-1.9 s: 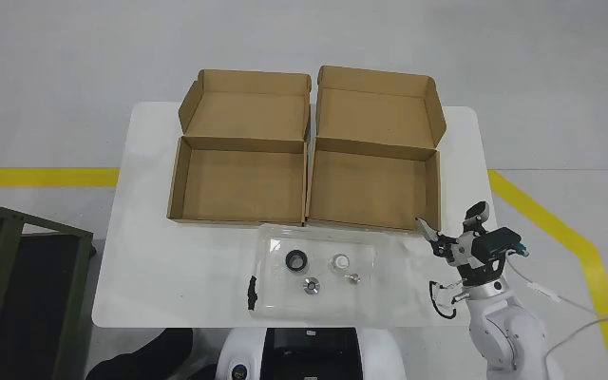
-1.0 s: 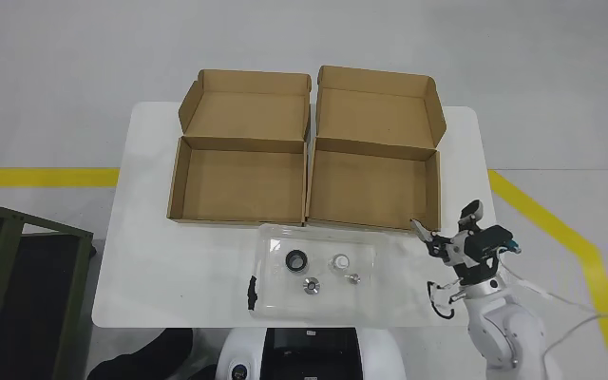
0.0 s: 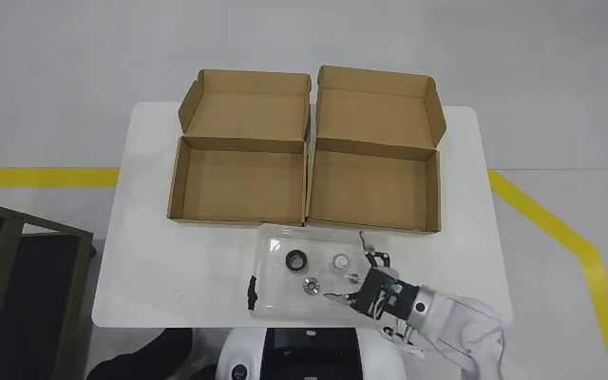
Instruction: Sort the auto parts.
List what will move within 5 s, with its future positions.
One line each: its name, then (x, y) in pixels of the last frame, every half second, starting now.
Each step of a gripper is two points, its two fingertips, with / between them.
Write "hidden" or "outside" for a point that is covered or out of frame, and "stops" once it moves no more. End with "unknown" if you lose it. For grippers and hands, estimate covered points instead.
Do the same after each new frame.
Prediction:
clear bottle with white cap: (339, 263) (339, 263) (339, 263) (339, 264) (331, 255) (329, 237) (355, 213) (350, 202) (334, 196) (339, 183) (339, 180)
robot's right gripper: (324, 297)/(356, 233) (320, 299)/(346, 239) (324, 283)/(341, 245) (328, 270)/(335, 253) (318, 264)/(327, 246) (316, 241)/(325, 220) (351, 218)/(359, 195) (344, 207)/(354, 186) (321, 199)/(334, 185) (329, 184)/(341, 172) (327, 179)/(338, 168)

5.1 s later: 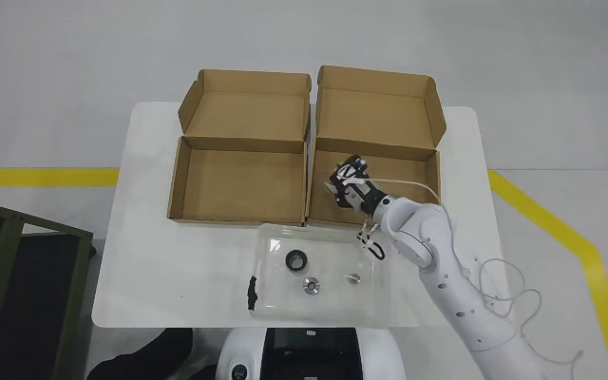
small metal part with yellowish base: (353, 278) (353, 278) (353, 278) (353, 278) (353, 278) (353, 278) hidden (353, 278) (353, 278) (344, 273) (328, 264)
robot's right gripper: (326, 181)/(337, 170) (323, 187)/(345, 166) (319, 203)/(362, 158) (325, 269)/(355, 207) (341, 301)/(362, 238) (343, 303)/(359, 248) (346, 296)/(355, 256) (345, 294)/(351, 262) (348, 288)/(354, 264) (345, 279)/(347, 271) (327, 270)/(330, 261)

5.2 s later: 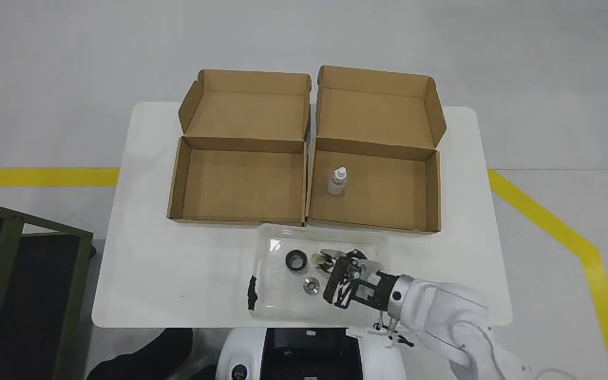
small metal part with yellowish base: (321, 260) (314, 243) (323, 224) (343, 208) (355, 198) (363, 193) (370, 188) hidden hidden hidden (361, 190)
robot's right gripper: (318, 263)/(322, 254) (307, 243)/(312, 233) (323, 228)/(328, 215) (358, 205)/(366, 191) (336, 209)/(342, 197) (349, 203)/(354, 196) (367, 184)/(373, 178) (356, 188)/(361, 183) (356, 190)/(361, 184) (345, 202)/(376, 164) (341, 245)/(372, 184)

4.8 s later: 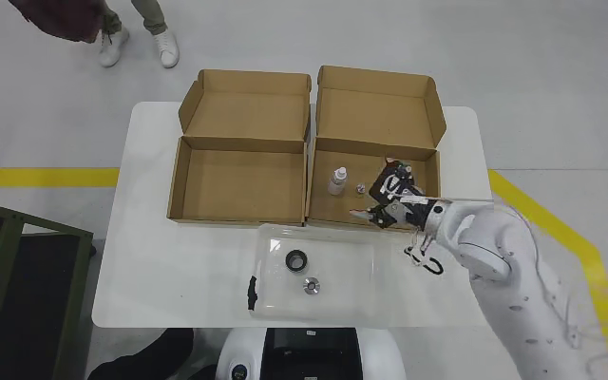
silver metal bushing: (312, 286) (312, 286) (312, 286) (312, 286) (312, 286) (311, 286) (309, 285) (310, 271) (323, 241) (348, 219) (358, 207)
robot's right gripper: (348, 215)/(384, 164) (324, 286)/(345, 219) (319, 299)/(330, 243) (318, 302)/(324, 257) (310, 302)/(312, 266) (305, 294)/(307, 272) (304, 294)/(305, 274) (302, 282)/(307, 260) (316, 248)/(324, 225) (346, 227)/(354, 201) (360, 213)/(365, 187)

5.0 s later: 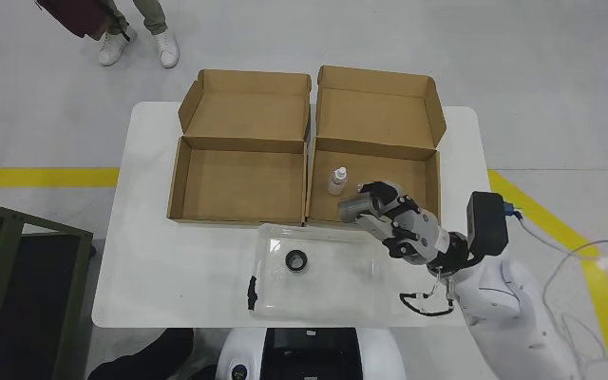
silver metal bushing: (358, 207) (336, 206) (313, 203) (282, 194) (259, 181) hidden hidden hidden hidden (257, 193) (257, 193)
robot's right gripper: (360, 213)/(365, 187) (332, 213)/(340, 190) (303, 208)/(313, 189) (271, 198)/(283, 180) (247, 188)/(258, 171) (237, 190)/(247, 175) (241, 193)/(250, 178) (241, 202)/(259, 172) (226, 209)/(254, 156) (242, 263)/(266, 193) (272, 292)/(287, 226)

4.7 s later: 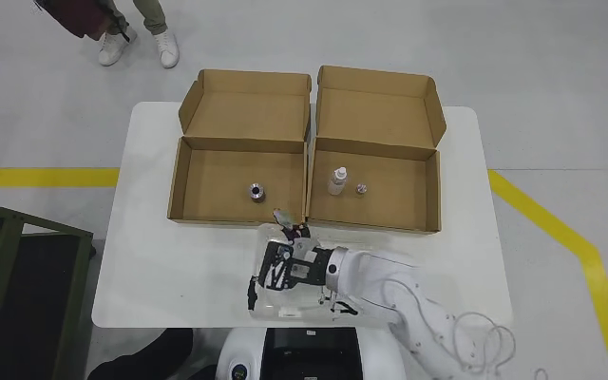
black hollow cylinder: hidden hidden hidden (294, 262) (290, 263) (290, 257) (297, 238) (303, 217) (312, 197) (303, 197) (289, 190)
robot's right gripper: (256, 281)/(276, 212) (279, 291)/(293, 228) (286, 287)/(299, 233) (285, 274)/(294, 242) (280, 276)/(287, 248) (280, 274)/(290, 245) (289, 250)/(302, 221) (296, 228)/(308, 194) (308, 208)/(321, 169) (298, 209)/(313, 171) (272, 201)/(290, 171)

